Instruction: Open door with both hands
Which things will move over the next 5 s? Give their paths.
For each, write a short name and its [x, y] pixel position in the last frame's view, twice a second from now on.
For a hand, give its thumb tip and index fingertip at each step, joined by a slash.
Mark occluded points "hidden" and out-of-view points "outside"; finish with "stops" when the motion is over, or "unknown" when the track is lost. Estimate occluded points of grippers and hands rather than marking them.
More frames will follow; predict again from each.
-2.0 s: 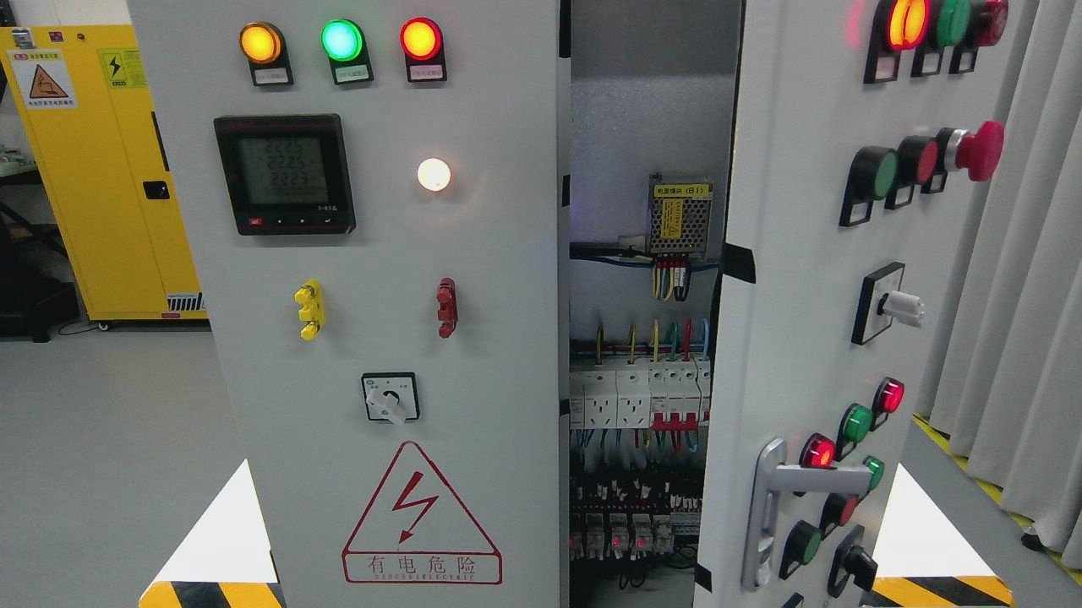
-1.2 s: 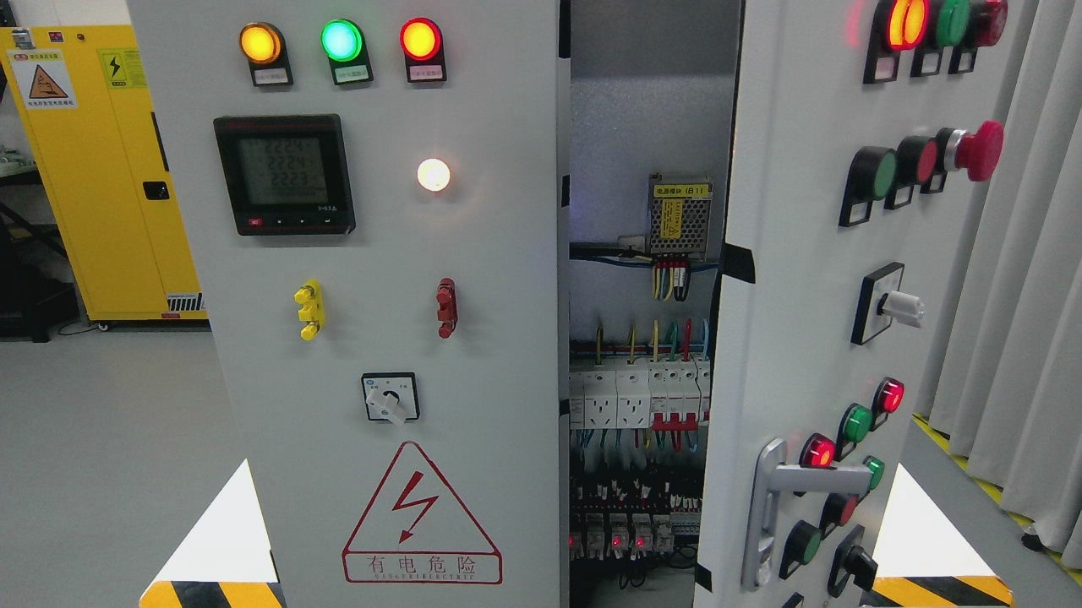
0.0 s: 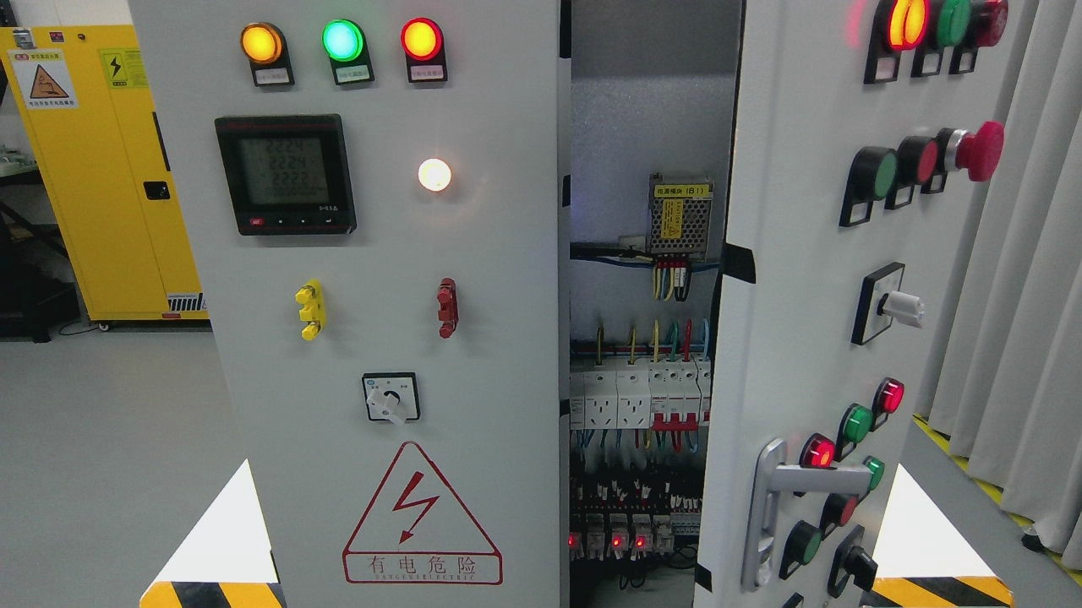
grey cabinet door with handle and buttons: [842, 287] [842, 287] [842, 287] [842, 287] [842, 287] [842, 287] [842, 287] [842, 287] [842, 287] [847, 287] [876, 293]
left robot hand: outside outside outside outside [245, 573]/[385, 567] [262, 473]/[426, 473] [324, 381]/[489, 403] [386, 289]/[551, 333] [496, 258]/[644, 320] [595, 245]/[731, 316] [691, 237]/[825, 318]

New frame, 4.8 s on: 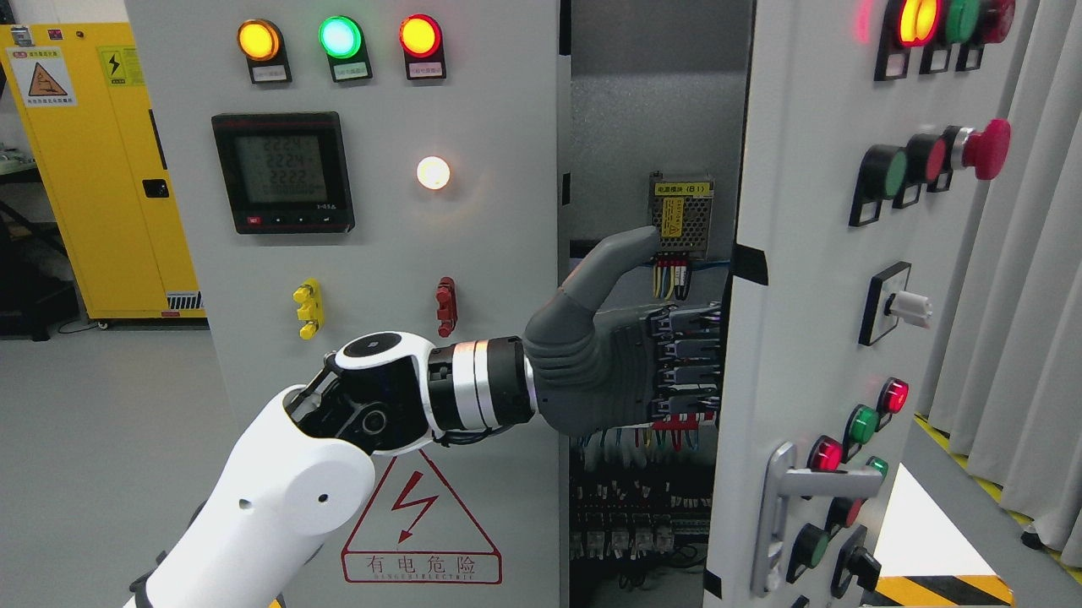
grey cabinet door with handle and buttons: [850, 287] [919, 302] [987, 318] [1007, 326] [1005, 329] stops
left robot hand: [654, 236]/[784, 312] [752, 239]/[892, 327] [849, 241]/[999, 342] [935, 217]/[1068, 320] [993, 198]/[1080, 304] [1030, 206]/[1080, 314] [1059, 226]/[1080, 333] [1078, 240]/[1080, 347] [1080, 245]/[1080, 355] [1078, 244]/[1080, 352] [914, 292]/[1015, 388]

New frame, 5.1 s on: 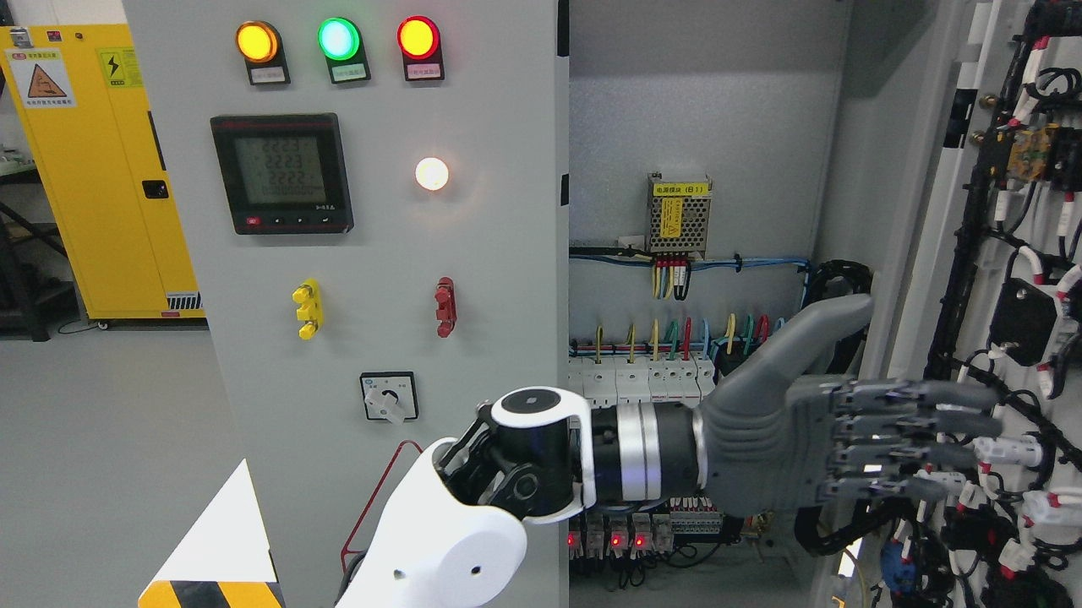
robot's left hand: [936, 382] [644, 536] outside outside outside outside outside outside outside outside outside

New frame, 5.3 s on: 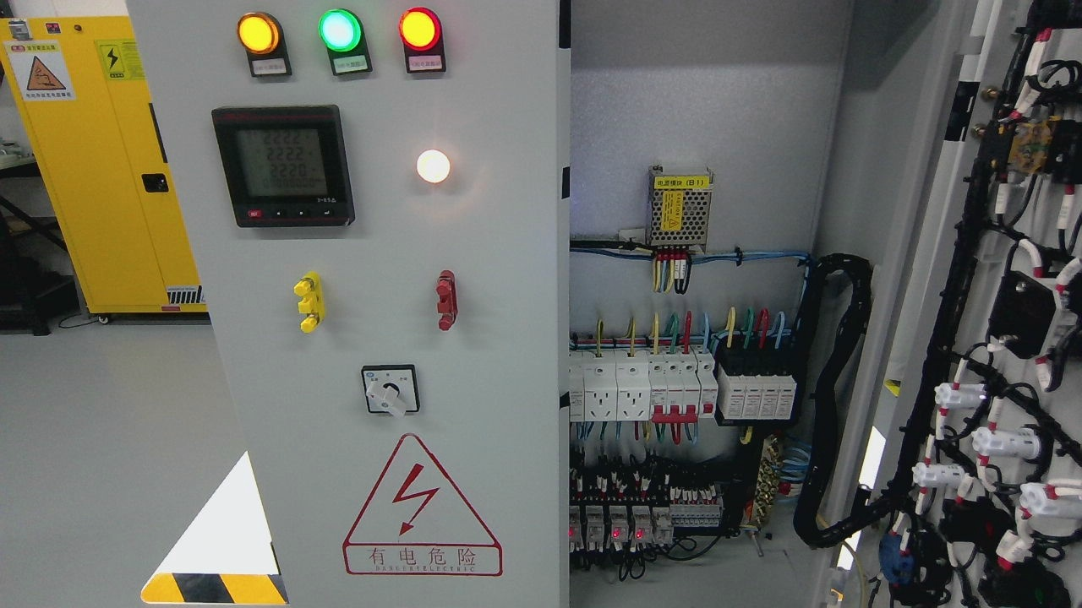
right robot hand: outside outside outside [619, 503]/[584, 423] [636, 430]/[610, 371] [637, 388]/[617, 342] [629, 365]/[609, 328] [622, 346]/[593, 317] [618, 332]/[579, 310] [618, 325]/[568, 306] [616, 324]/[557, 307]

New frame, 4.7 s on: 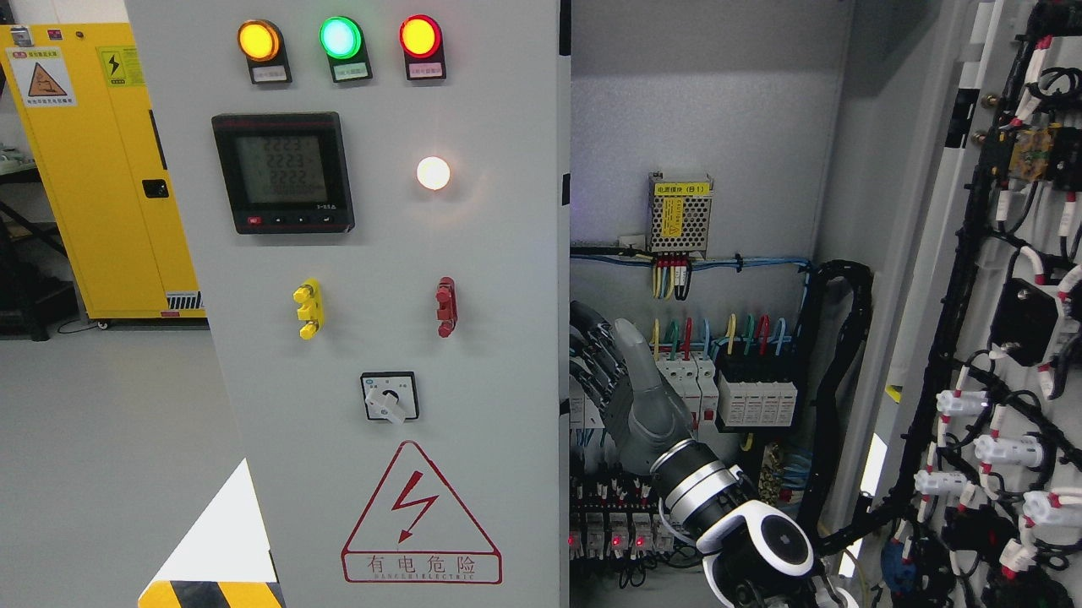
grey cabinet door with meter and warning sign: [382, 287] [382, 287] [379, 287] [312, 285] [246, 284] [160, 300] [109, 321] stops
right robot hand: [619, 323]/[565, 306] [614, 324]/[551, 307] [607, 318]/[539, 307] [614, 319]/[544, 308] [622, 321]/[549, 309] [592, 363]/[511, 348] [553, 410]/[464, 391] [465, 497]/[371, 482] [383, 574]/[282, 562] outside outside

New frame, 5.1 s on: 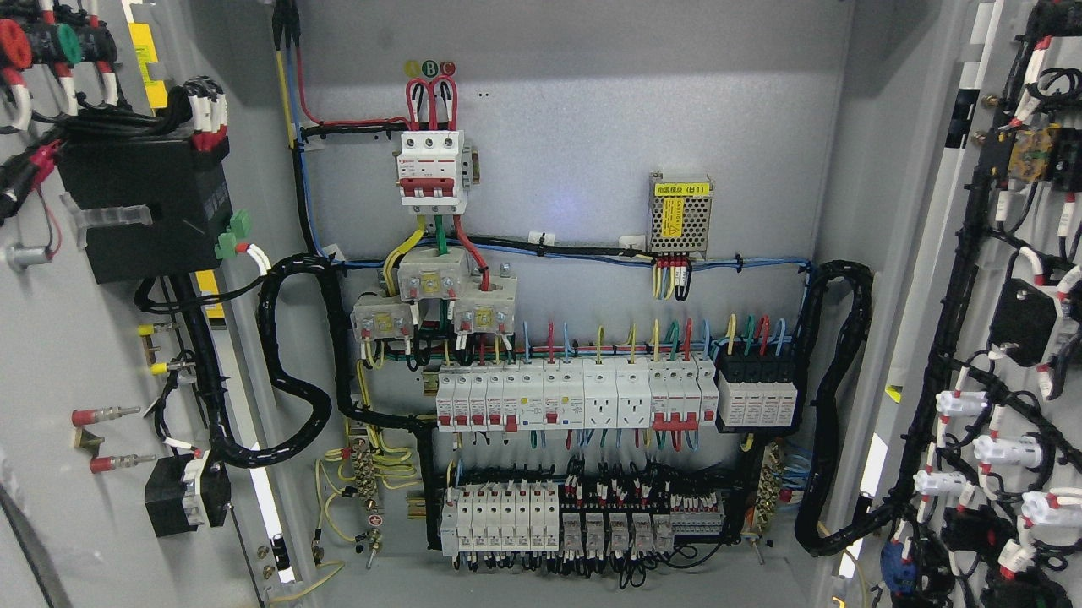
right robot hand: outside outside outside outside outside [489, 606]/[414, 600] [595, 606]/[539, 595] outside outside outside outside

